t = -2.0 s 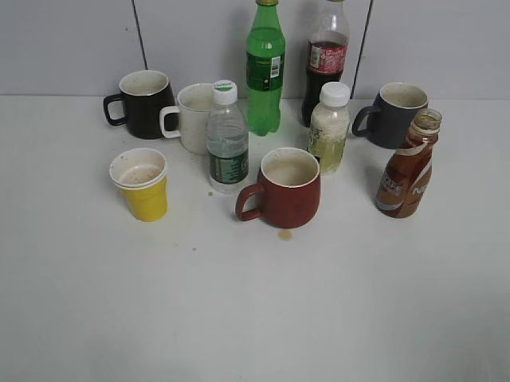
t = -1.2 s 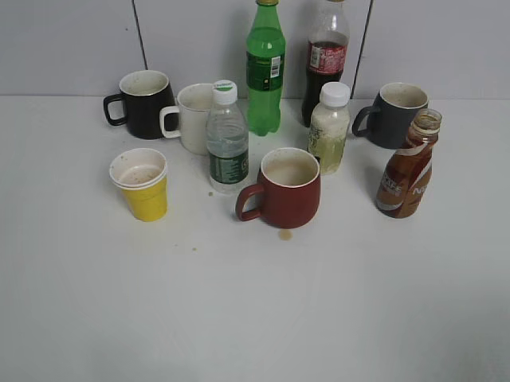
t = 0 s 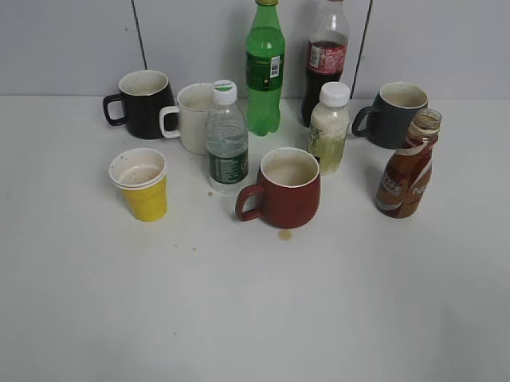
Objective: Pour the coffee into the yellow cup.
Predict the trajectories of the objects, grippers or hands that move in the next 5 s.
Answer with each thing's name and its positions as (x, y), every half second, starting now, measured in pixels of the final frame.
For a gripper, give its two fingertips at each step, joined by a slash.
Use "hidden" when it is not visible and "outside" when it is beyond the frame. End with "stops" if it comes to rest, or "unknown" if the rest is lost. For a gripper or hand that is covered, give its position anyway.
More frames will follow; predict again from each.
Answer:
yellow paper cup: (141, 183) (141, 183) (141, 183) (141, 183) (141, 183) (141, 182) (144, 176) (148, 174) (150, 174) (151, 174) (181, 186)
robot's left gripper: outside outside (49, 156)/(66, 159) (88, 217)/(114, 232) (118, 196)/(143, 215) (133, 186)/(158, 204) (155, 170)/(181, 187) (157, 169)/(175, 180) (153, 170)/(170, 182) (164, 162)/(179, 179) (199, 180)/(213, 199)
robot's right gripper: outside outside (506, 91)/outside (431, 162)/(482, 152) (406, 182)/(450, 172) (399, 208)/(441, 197) (401, 209)/(443, 198) (399, 192)/(445, 181) (389, 178)/(434, 170) (377, 177)/(414, 170) (371, 176)/(404, 167)

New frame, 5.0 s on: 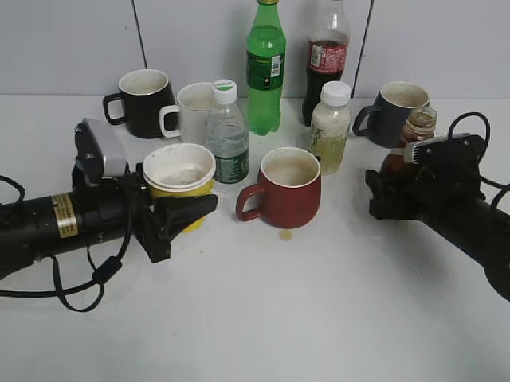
yellow paper cup: (181, 186) (229, 184) (276, 190) (274, 186) (275, 190) (277, 195) (279, 200) stops
brown coffee bottle: (402, 166) (366, 109) (335, 111) (330, 109) (328, 109) (327, 111) (326, 113) (326, 114) (326, 113) (326, 112) (327, 109)
robot's left gripper: (199, 180)/(213, 199) (251, 179)/(265, 200) (292, 186)/(307, 210) (291, 180)/(306, 204) (295, 187)/(309, 213) (297, 192)/(310, 218) (298, 196)/(311, 223) stops
robot's right gripper: (371, 176)/(404, 167) (331, 128)/(362, 101) (307, 125)/(327, 85) (311, 121)/(321, 78) (313, 120)/(319, 77) (314, 119)/(318, 77) (315, 118)/(317, 76) stops

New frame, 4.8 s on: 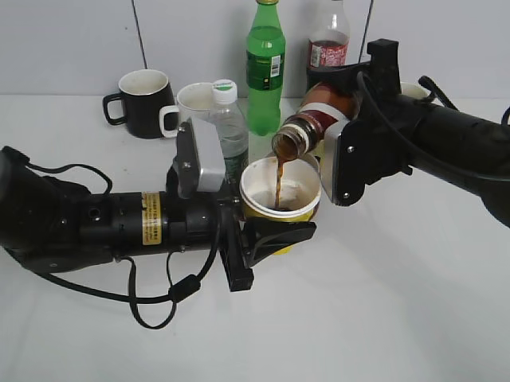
yellow paper cup: (280, 202) (279, 195) (230, 154) (167, 139) (148, 157) (151, 166) (156, 168) stops
brown coffee bottle: (326, 111) (328, 104) (361, 77) (417, 100) (414, 151) (404, 161) (401, 156) (391, 160) (387, 162) stops
robot's left gripper: (300, 199)/(313, 227) (299, 191)/(312, 217) (260, 153)/(275, 174) (175, 137)/(192, 150) (156, 155)/(176, 164) (165, 166)/(183, 175) (159, 172)/(187, 185) (143, 179)/(173, 192) (121, 206)/(153, 218) (78, 163)/(117, 174) (23, 124)/(71, 133)
robot's right gripper: (315, 115)/(316, 73) (313, 114)/(321, 71) (326, 93)/(361, 68) (400, 111)/(439, 108) (379, 169)/(414, 165) (372, 166)/(406, 159) (372, 165)/(406, 158) (364, 170)/(396, 164) (360, 173)/(402, 164) (383, 195)/(428, 185) (401, 220)/(446, 206)

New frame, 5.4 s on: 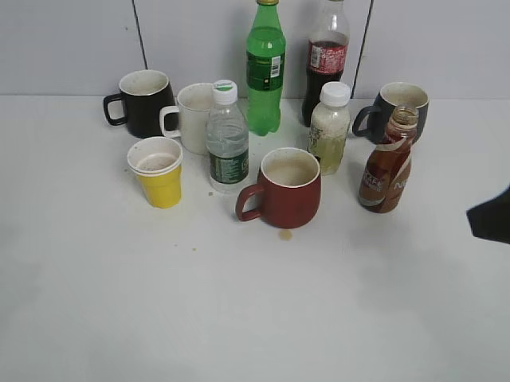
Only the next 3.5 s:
robot's right gripper: (478, 218)/outside outside outside stops

